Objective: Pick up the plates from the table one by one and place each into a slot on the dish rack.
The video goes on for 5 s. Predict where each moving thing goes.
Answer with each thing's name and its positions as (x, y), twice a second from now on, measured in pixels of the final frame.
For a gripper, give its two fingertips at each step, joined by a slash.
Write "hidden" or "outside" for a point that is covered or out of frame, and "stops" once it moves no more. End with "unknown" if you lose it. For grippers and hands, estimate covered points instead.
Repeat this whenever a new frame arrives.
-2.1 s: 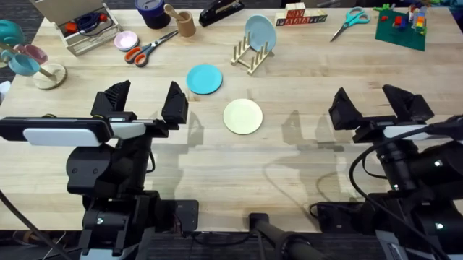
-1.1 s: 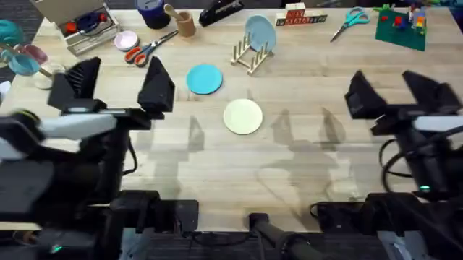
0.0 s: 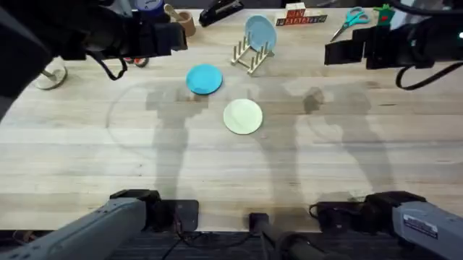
robot's left gripper: (134, 48)/(174, 44) (168, 44)/(168, 44) (183, 45)/(183, 45) (190, 60)/(190, 60) (194, 73)/(194, 73) (198, 79)/(198, 79) stops
robot's right gripper: (332, 57)/(372, 54) (331, 58)/(371, 54) (331, 58)/(371, 54) (331, 58)/(371, 54) (331, 58)/(371, 54) (331, 58)/(371, 54) (327, 56)/(366, 53) (276, 48)/(308, 46) (229, 54)/(258, 55) (209, 65)/(236, 69) (204, 67)/(229, 73)

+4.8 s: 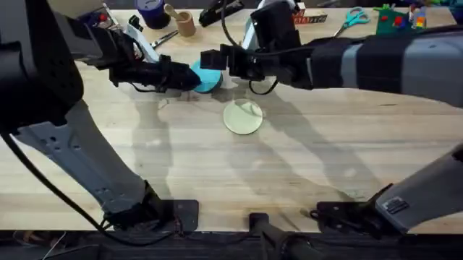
turquoise plate: (205, 75) (204, 75) (202, 74) (202, 75) (205, 75) (224, 65) (255, 39) (267, 15) (273, 2) (270, 4) (267, 6)
robot's left gripper: (198, 79)/(198, 79) (198, 79)/(198, 79) (197, 79)/(197, 79) (197, 78)/(197, 78) (193, 71)/(193, 71) (181, 46)/(181, 46) (199, 49)/(199, 49) (181, 48)/(218, 63) stops
robot's right gripper: (205, 65)/(231, 71) (201, 67)/(226, 75) (205, 65)/(213, 68) (211, 67)/(211, 67) (211, 69)/(211, 69) (231, 61)/(231, 61) (263, 21)/(263, 21) outside outside outside outside

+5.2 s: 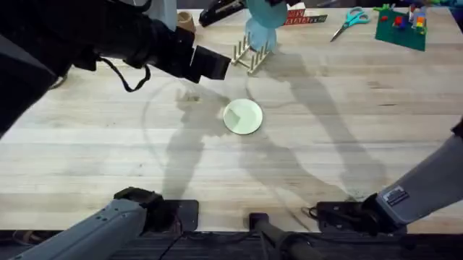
turquoise plate: (266, 6) (263, 16) (260, 26) (258, 32) (258, 35) (257, 38) stops
robot's left gripper: (181, 48)/(218, 63) (181, 48)/(218, 63) (181, 48)/(218, 63) (181, 48)/(218, 63) (181, 48)/(218, 63) (181, 48)/(218, 63) (181, 48)/(218, 63) (181, 48)/(218, 63) (181, 59)/(217, 73) (196, 75)/(201, 77) (225, 88)/(225, 88)
robot's right gripper: outside (261, 5)/(261, 5) (258, 15)/(258, 15) (257, 23)/(257, 23) (256, 23)/(257, 22) (255, 24)/(258, 20) (261, 11)/outside (283, 18)/outside (302, 54)/(335, 29) (293, 86)/(324, 72) (301, 85)/(332, 75)

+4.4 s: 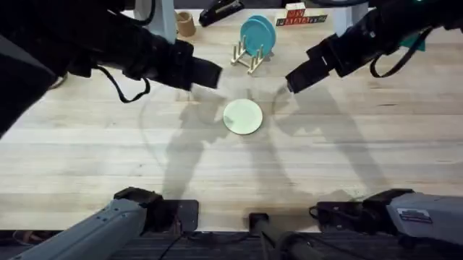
robot's left gripper: (187, 70)/(211, 77) (219, 83)/(219, 83) (226, 106)/(226, 106) (231, 110)/(231, 110) (232, 114)/(232, 114) stops
robot's right gripper: (293, 87)/(323, 71) (300, 84)/(331, 74) (301, 86)/(331, 76) (301, 86)/(332, 77) (301, 86)/(332, 77) (302, 88)/(332, 79) (301, 88)/(331, 80) (271, 100)/(293, 105) (251, 109)/(272, 115) (244, 110)/(266, 118) (237, 114)/(260, 121)

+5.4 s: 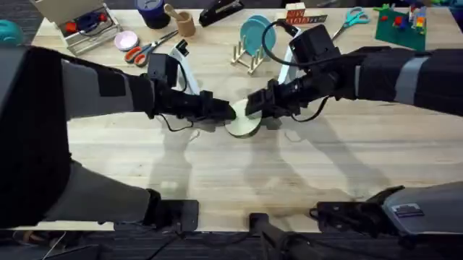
pale yellow plate: (243, 117) (242, 117) (253, 103) (268, 67) (276, 20) (276, 1) (274, 0) (270, 2) (258, 9) (256, 24) (254, 37)
robot's left gripper: (234, 113)/(234, 113) (233, 113)/(233, 113) (228, 98)/(228, 98) (205, 77)/(205, 77) (195, 65)/(217, 75) (183, 62)/(220, 82) stops
robot's right gripper: (248, 113)/(254, 115) (251, 113)/(251, 113) (261, 99)/(261, 99) (279, 55)/(279, 55) outside outside outside outside (263, 2)/(263, 2) (260, 17)/(260, 17) (257, 30)/(257, 30)

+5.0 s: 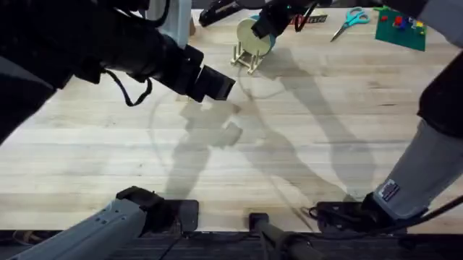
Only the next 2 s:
robot's right gripper: (257, 30)/(257, 30) (257, 31)/(257, 31) (256, 32)/(258, 29) (259, 28)/(262, 26) (275, 34)/(302, 7)

